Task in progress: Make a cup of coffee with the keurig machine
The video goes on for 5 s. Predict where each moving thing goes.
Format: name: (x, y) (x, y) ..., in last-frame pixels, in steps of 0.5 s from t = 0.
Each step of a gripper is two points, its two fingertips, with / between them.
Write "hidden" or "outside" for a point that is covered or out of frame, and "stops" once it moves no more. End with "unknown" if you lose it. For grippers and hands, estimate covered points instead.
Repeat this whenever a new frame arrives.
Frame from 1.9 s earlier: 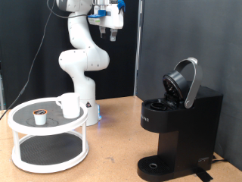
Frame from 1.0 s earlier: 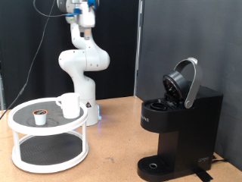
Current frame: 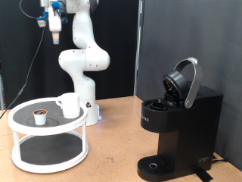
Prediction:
white coffee pod with orange rim: (40, 117) (40, 117) (40, 117) (40, 117) (40, 117) (40, 117) (40, 117) (40, 117) (40, 117) (41, 115) (42, 105)
gripper: (55, 41)/(55, 43) (50, 43)/(49, 46) (46, 58)/(45, 61) (43, 75)/(42, 80) (44, 87)/(42, 93) (42, 97)/(40, 103) (40, 105)/(38, 111) (39, 110)/(37, 116) (39, 112)/(37, 117) (39, 113)/(38, 116) (42, 107)/(41, 110)

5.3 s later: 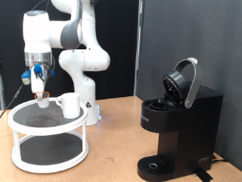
white coffee pod with orange rim: (43, 100) (53, 91) (75, 77) (87, 70) (102, 63) (118, 56) (134, 53) (150, 52) (148, 67) (150, 83) (153, 93)
gripper: (41, 96)/(40, 99) (51, 90)/(51, 92) (73, 75)/(72, 76) (86, 69)/(85, 69) (105, 63)/(107, 63) (113, 57)/(114, 56) (133, 53)/(135, 52) (145, 52)/(149, 51) (144, 68)/(148, 67) (146, 83)/(151, 83) (149, 92)/(153, 93)

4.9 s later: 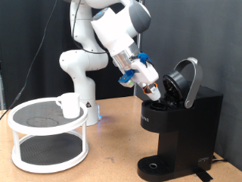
white coffee pod with orange rim: (152, 91) (155, 97) (158, 101) (158, 101) (158, 101) (159, 101) stops
gripper: (148, 91)/(153, 92) (151, 96)/(155, 97) (150, 98)/(158, 100) (151, 93)/(161, 96) (149, 92)/(159, 95) (151, 95)/(161, 98) (155, 93)/(166, 97) (155, 92)/(166, 96) (147, 91)/(156, 95) (137, 93)/(145, 98) (144, 88)/(152, 90)

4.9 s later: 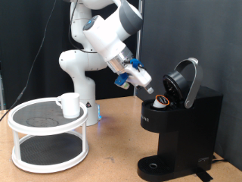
white coffee pod with orange rim: (161, 102) (161, 102) (161, 102) (160, 103) (159, 105) stops
gripper: (142, 89)/(150, 92) (147, 86)/(156, 88) (146, 92)/(155, 95) (143, 98)/(152, 102) (146, 95)/(155, 98) (143, 81)/(149, 81) (148, 70)/(152, 69) (154, 48)/(161, 47) (160, 37)/(168, 35) (172, 39)/(181, 38) (188, 45)/(199, 46)

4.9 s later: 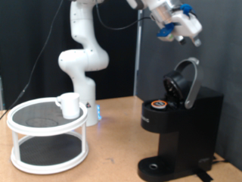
black Keurig lid with silver handle: (182, 83) (182, 83) (182, 83) (182, 83) (181, 82) (178, 83) (172, 87) (168, 94) (166, 99) stops
gripper: (185, 44)/(195, 45) (200, 49)/(212, 51) (207, 52)/(221, 54) (207, 55)/(211, 56) (197, 61)/(198, 61) (188, 59)/(188, 59) (171, 62)/(171, 62) (154, 76)/(154, 76) (147, 94)/(147, 94) (146, 98)/(146, 98) (153, 93)/(153, 93)

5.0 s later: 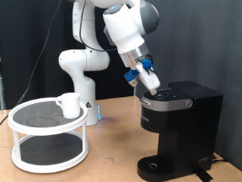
gripper: (153, 93)/(153, 93) (158, 81)/(158, 81) (150, 75)/(150, 75) (143, 71)/(143, 71) (136, 72)/(136, 72) (123, 68)/(123, 68) (119, 65)/(119, 65) (109, 67)/(109, 67) (95, 64)/(95, 64) (89, 64)/(89, 64) (80, 64)/(80, 64)

